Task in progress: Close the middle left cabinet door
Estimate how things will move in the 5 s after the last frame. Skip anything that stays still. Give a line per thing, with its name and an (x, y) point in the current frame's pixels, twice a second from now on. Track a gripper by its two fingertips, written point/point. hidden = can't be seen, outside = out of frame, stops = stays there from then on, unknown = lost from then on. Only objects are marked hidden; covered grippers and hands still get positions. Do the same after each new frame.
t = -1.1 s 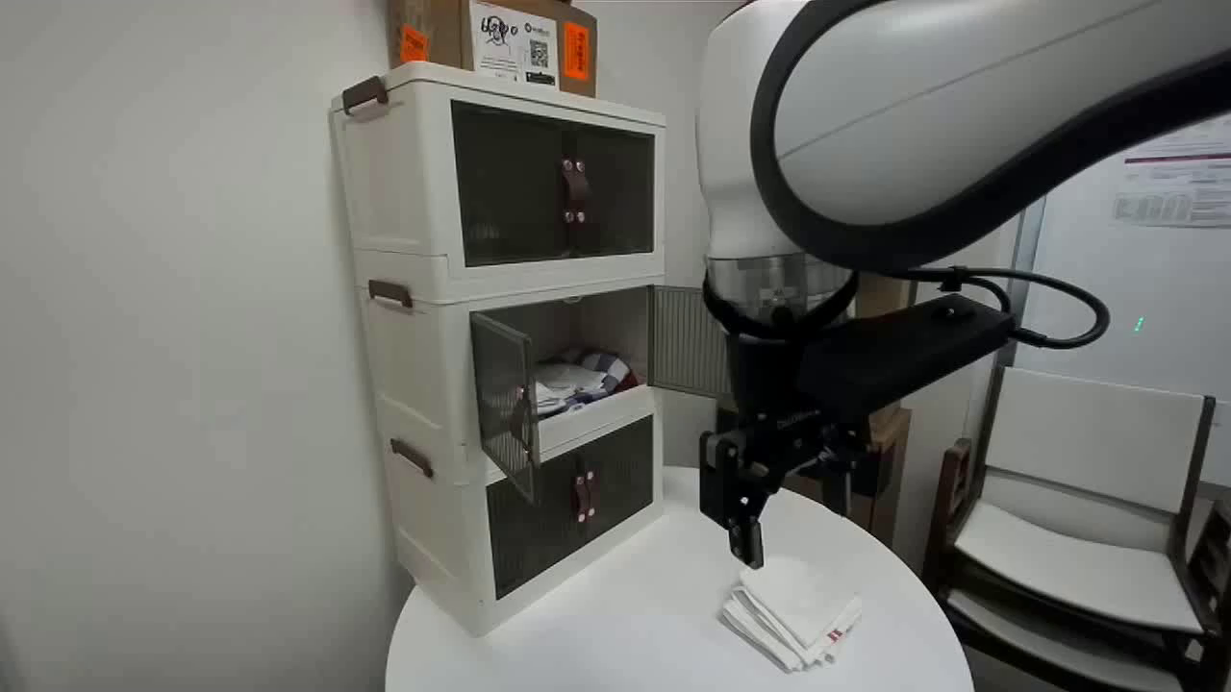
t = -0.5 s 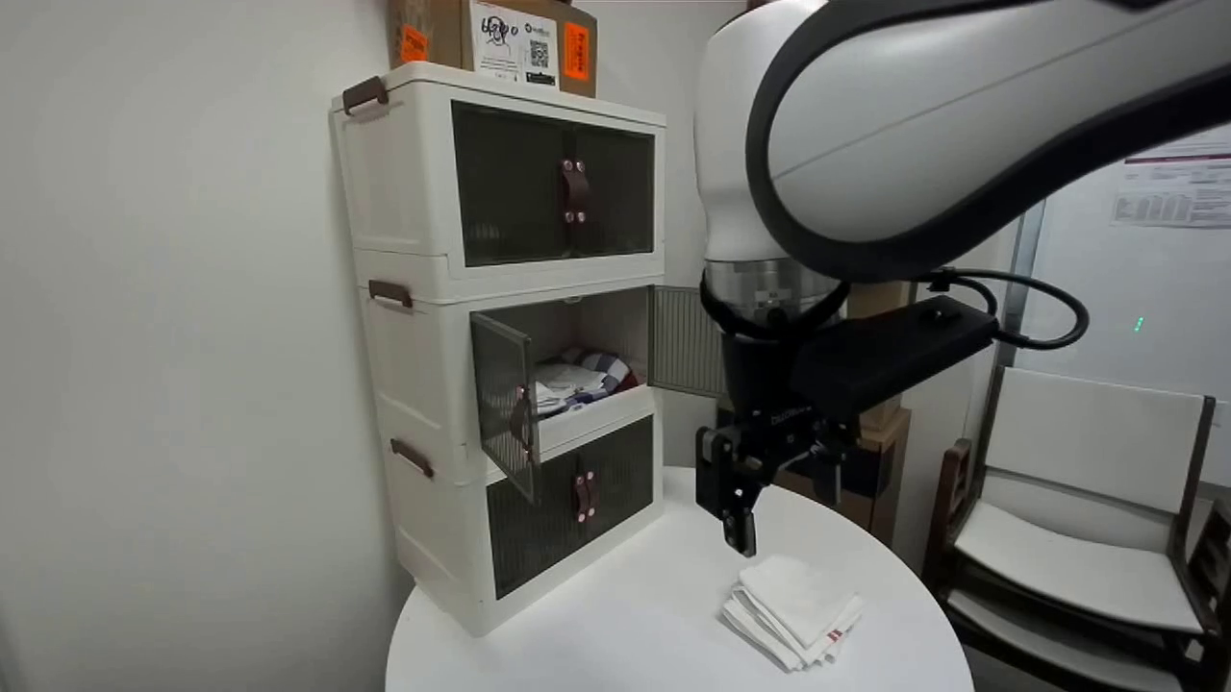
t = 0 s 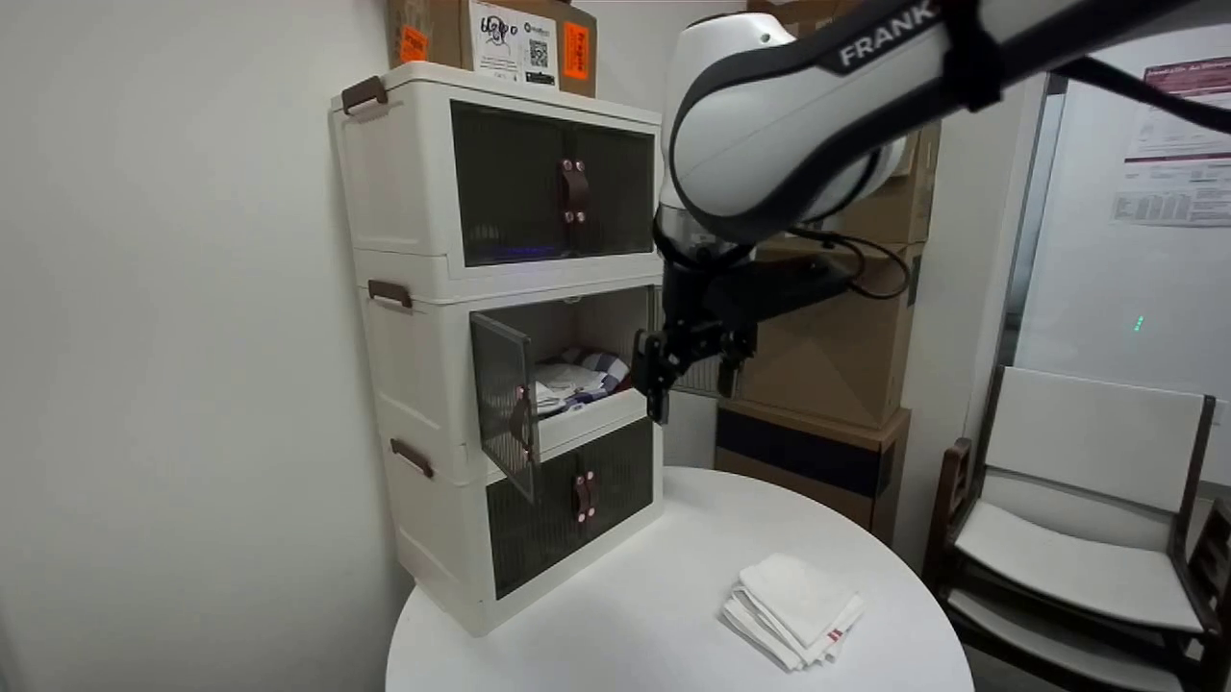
smoky translucent cabinet door: (502, 406) (502, 406) (502, 406) (502, 406) (503, 406) (518, 395) (538, 381) (534, 374) stops
gripper: (722, 393)/(661, 419) (655, 346)/(600, 359) (631, 322)/(576, 325) (594, 334)/(534, 333) (528, 369)/(458, 377) (564, 330)/(506, 354) (631, 305)/(585, 338) (647, 308)/(600, 334) (618, 314)/(565, 326) (579, 374)/(526, 384) (580, 390)/(535, 407)

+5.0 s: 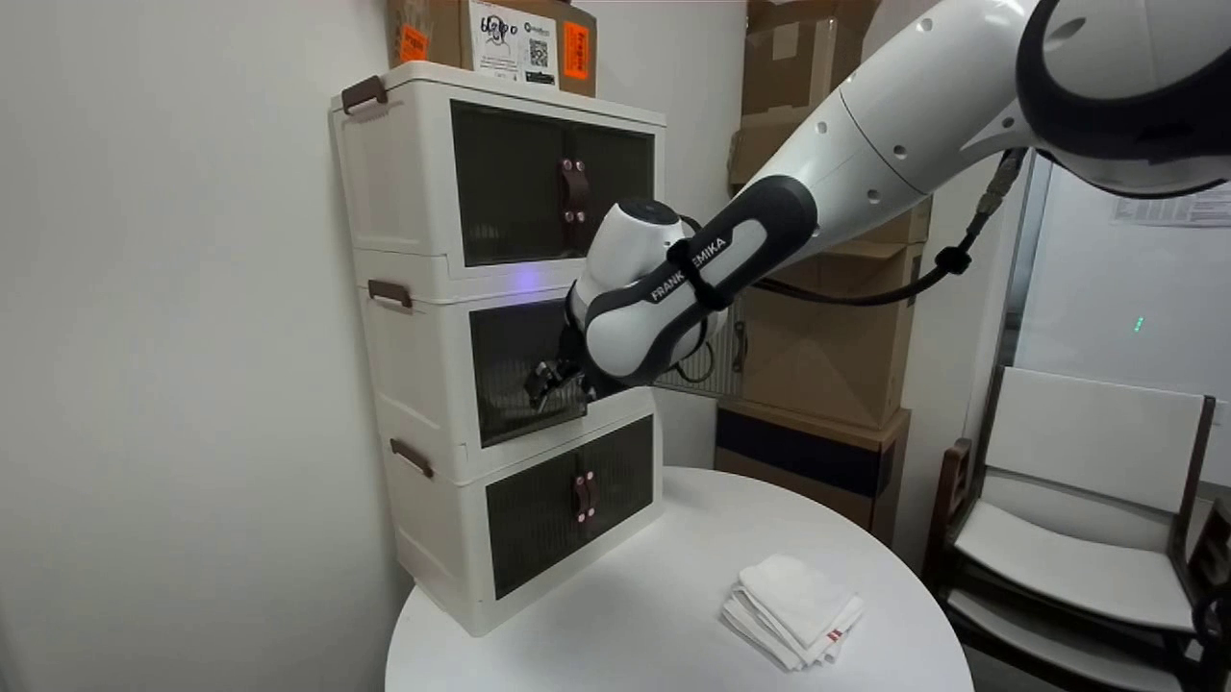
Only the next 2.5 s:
gripper: (580, 390)/(535, 407) (587, 355)/(548, 375) (576, 349)/(537, 370) (578, 354)/(537, 372) (658, 380)/(615, 395) (736, 420)/(687, 436)

